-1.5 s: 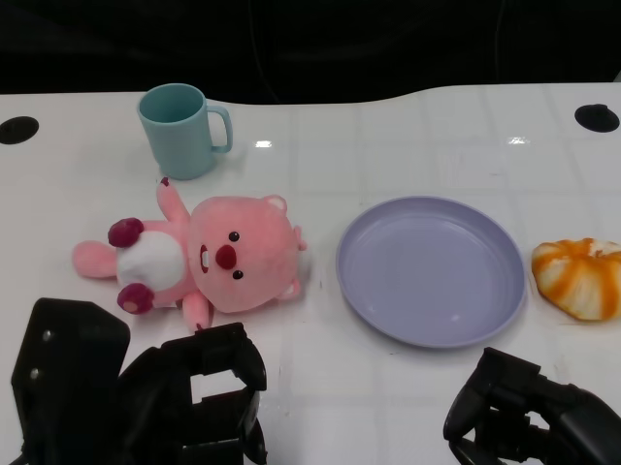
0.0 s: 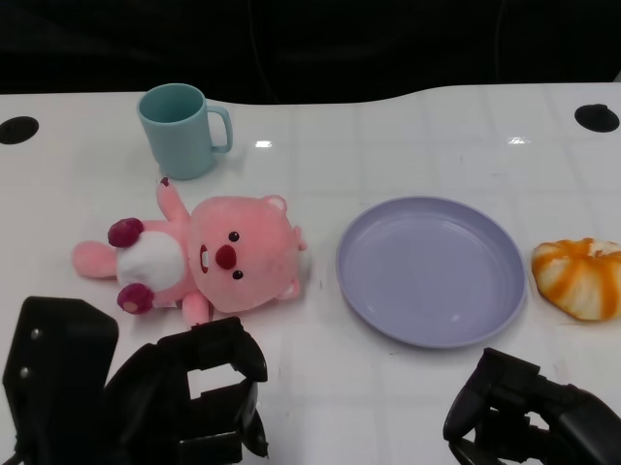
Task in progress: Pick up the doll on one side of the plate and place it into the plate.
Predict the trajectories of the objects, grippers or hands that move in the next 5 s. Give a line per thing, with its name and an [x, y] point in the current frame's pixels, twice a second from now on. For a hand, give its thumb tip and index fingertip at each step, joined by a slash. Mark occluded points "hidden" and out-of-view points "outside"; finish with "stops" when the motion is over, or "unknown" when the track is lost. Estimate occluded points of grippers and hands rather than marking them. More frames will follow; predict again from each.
pink plush doll: [204, 256] [204, 256] [204, 256] [204, 256] [204, 256] [204, 256] [201, 250] [199, 248] [203, 254] [215, 254] [258, 232]
left robot hand: [265, 454]/[263, 380] [250, 406]/[245, 314] [234, 357]/[227, 248] [218, 314]/[209, 193] [196, 298]/[189, 182] [180, 298]/[184, 196] [178, 289]/[183, 216] [176, 286]/[180, 222] [178, 293]/[185, 224] [189, 291]/[196, 220] [235, 270]/[243, 191]
right robot hand: [452, 444]/[447, 435] [448, 443]/[443, 434] [443, 442]/[438, 434] [440, 441]/[435, 434] [440, 444]/[435, 437] [441, 448]/[436, 440] [441, 450]/[437, 444] [442, 453]/[437, 446] [442, 456]/[437, 448] [440, 458]/[435, 451] [436, 463]/[430, 459]

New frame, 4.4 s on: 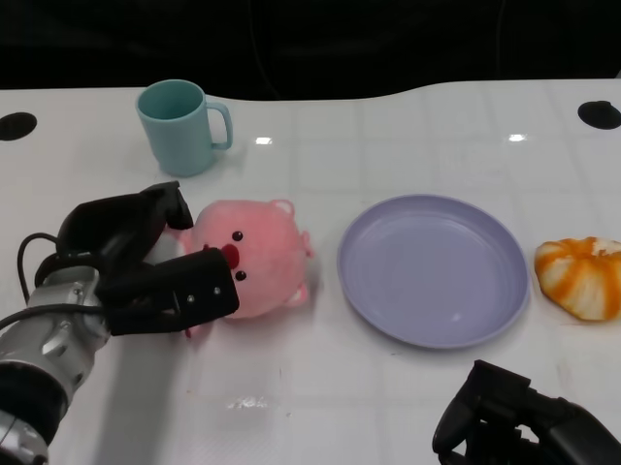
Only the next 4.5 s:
pink plush doll: [209, 260] [242, 232] [325, 229] [392, 229] [422, 242] [423, 257] stops
left robot hand: [181, 295]/[188, 227] [219, 271]/[226, 193] [299, 264]/[312, 186] [363, 260]/[379, 186] [387, 250]/[409, 179] [387, 234]/[419, 152] [380, 235]/[407, 148] [355, 254]/[374, 177] [322, 319]/[332, 254] [306, 386]/[304, 313]
right robot hand: [441, 456]/[436, 450] [436, 463]/[430, 458] [436, 463]/[430, 462] [434, 463]/[428, 463] [431, 463]/[426, 463] [432, 463]/[427, 463] [436, 463]/[430, 462] [440, 463]/[434, 459] stops

